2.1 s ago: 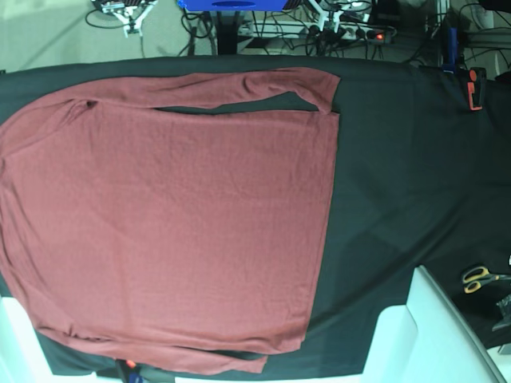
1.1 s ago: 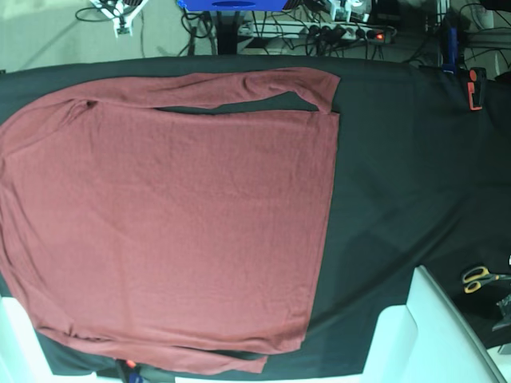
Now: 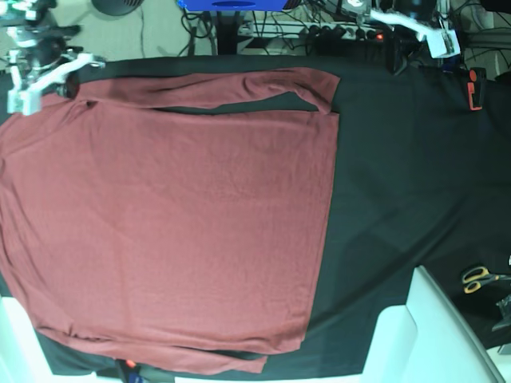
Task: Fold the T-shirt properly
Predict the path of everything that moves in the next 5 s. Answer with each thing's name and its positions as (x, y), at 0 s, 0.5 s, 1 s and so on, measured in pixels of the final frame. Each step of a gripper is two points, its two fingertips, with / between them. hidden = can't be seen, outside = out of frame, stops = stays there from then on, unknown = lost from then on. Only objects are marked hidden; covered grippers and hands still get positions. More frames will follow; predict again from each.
robot's left gripper: (396, 73)/(396, 73) (373, 85)/(349, 88) (359, 91)/(337, 97) (338, 98)/(315, 103) (321, 100)/(320, 100) (319, 100)/(318, 100) (317, 100)/(316, 100) (312, 99)/(311, 99) (311, 97)/(310, 97) (304, 126)/(303, 126) (303, 149)/(302, 149)
robot's right gripper: (68, 100)/(67, 100) (85, 116)/(55, 115) (74, 116)/(45, 113) (71, 120)/(41, 116) (35, 120)/(15, 105) (27, 118)/(15, 104) (32, 117)/(24, 106) (33, 113)/(28, 107) (40, 113)/(39, 112) (28, 122)/(28, 122) (27, 134)/(26, 133)

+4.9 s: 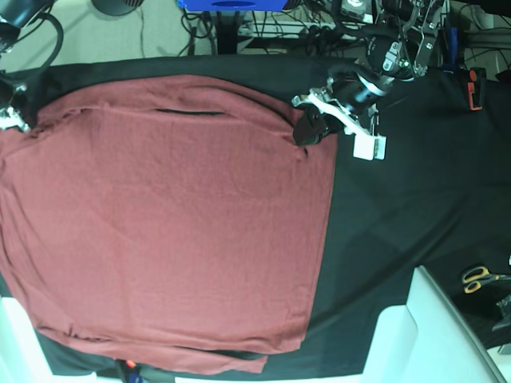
red long-sleeved T-shirt: (164, 221) (164, 230) stops
robot's left gripper: (303, 143)/(302, 143) (322, 178)/(321, 178) (320, 186)/(319, 186) (322, 203)/(321, 203) (341, 200)/(326, 204) (334, 121)/(318, 123) (370, 105)/(357, 108) (369, 101)/(356, 104) (355, 98)/(343, 104) (344, 124)/(333, 130) (328, 130)/(321, 134)
robot's right gripper: (27, 132)/(26, 131) (24, 140)/(24, 140) (26, 155)/(25, 155) (25, 165)/(21, 156) outside outside outside (3, 165)/(2, 159) (6, 163)/(6, 162) stops

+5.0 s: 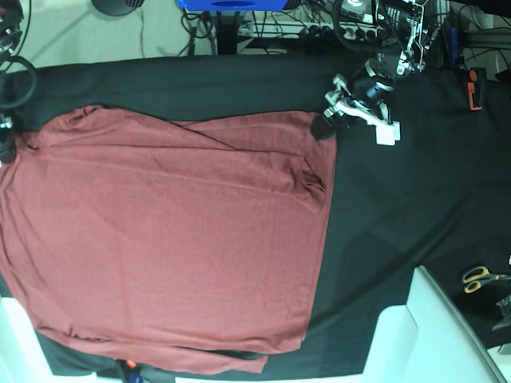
red long-sleeved T-shirt: (164, 234) (167, 231) (175, 221) (176, 216) (176, 206) stops
robot's left gripper: (328, 130)/(321, 134) (333, 120)/(332, 120) (358, 112)/(357, 112) (357, 101)/(357, 101) stops
robot's right gripper: (6, 163)/(6, 162) (1, 161)/(0, 160) (5, 140)/(5, 140) (5, 134)/(5, 133) outside (1, 134)/(1, 132) (11, 127)/(3, 109) (60, 112)/(46, 98) (79, 127)/(61, 115) (91, 118)/(76, 105) (92, 125)/(75, 112)

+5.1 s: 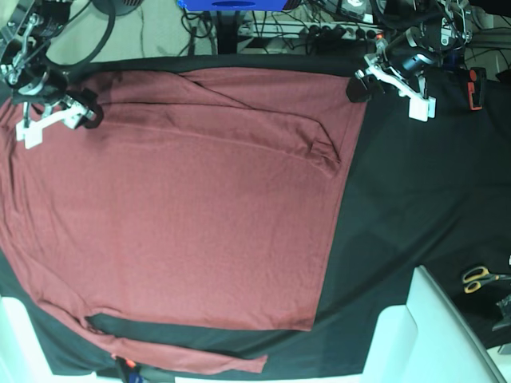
robot's right gripper: (92, 127)/(75, 114) (93, 126)/(77, 113) (95, 126)/(80, 112) (88, 117)/(87, 117) (83, 138)/(83, 137) (80, 159)/(80, 159) (76, 170)/(75, 170) (80, 175)/(80, 175) (81, 186)/(71, 174) (12, 169)/(4, 149) outside

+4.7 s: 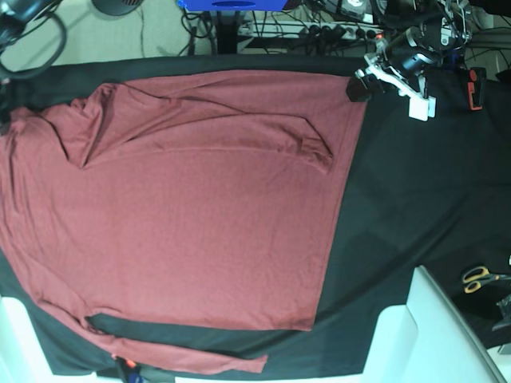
red long-sleeved T-shirt: (177, 205) (177, 205) (179, 203) (181, 199) (181, 195) (179, 200) (176, 210) (172, 220) (172, 223) stops
robot's left gripper: (356, 99)/(355, 99) (357, 98)/(356, 99) (358, 98)/(357, 98) (370, 89)/(369, 90) (372, 86)/(371, 86) (361, 97)/(360, 97) (368, 137)/(367, 137) (366, 150)/(366, 151) (362, 163)/(361, 164) stops
robot's right gripper: outside outside (8, 130)/(8, 129) outside outside outside (16, 152)/(16, 151) (6, 151)/(6, 150) (7, 155)/(7, 154) outside (80, 125)/(62, 111)

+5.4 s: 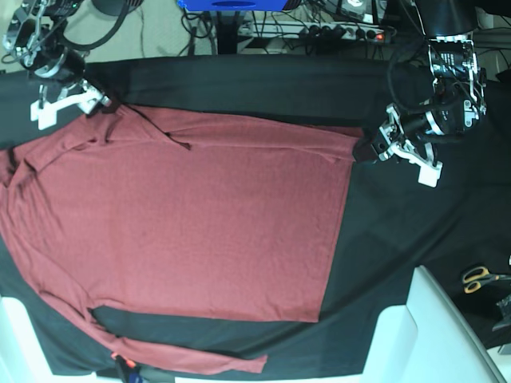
red long-sleeved T-shirt: (172, 225) (172, 225) (172, 225) (172, 225) (172, 225) (172, 226) (172, 227) (172, 229) (171, 232) stops
robot's left gripper: (361, 160)/(360, 160) (361, 160)/(360, 160) (361, 160)/(361, 160) (361, 160)/(360, 160) (361, 160)/(361, 160) (362, 160)/(361, 160) (362, 160)/(361, 160) (362, 163)/(361, 163) (363, 166)/(362, 167) (363, 183)/(363, 184) (361, 180)/(361, 181)
robot's right gripper: (109, 113)/(93, 98) (133, 116)/(115, 103) (125, 113)/(125, 113) (123, 126)/(122, 126) (121, 126)/(108, 113) (122, 124)/(111, 112) (113, 126)/(112, 125) (113, 160)/(112, 159) (114, 168)/(113, 167) (112, 177)/(112, 176) (113, 185)/(112, 184)

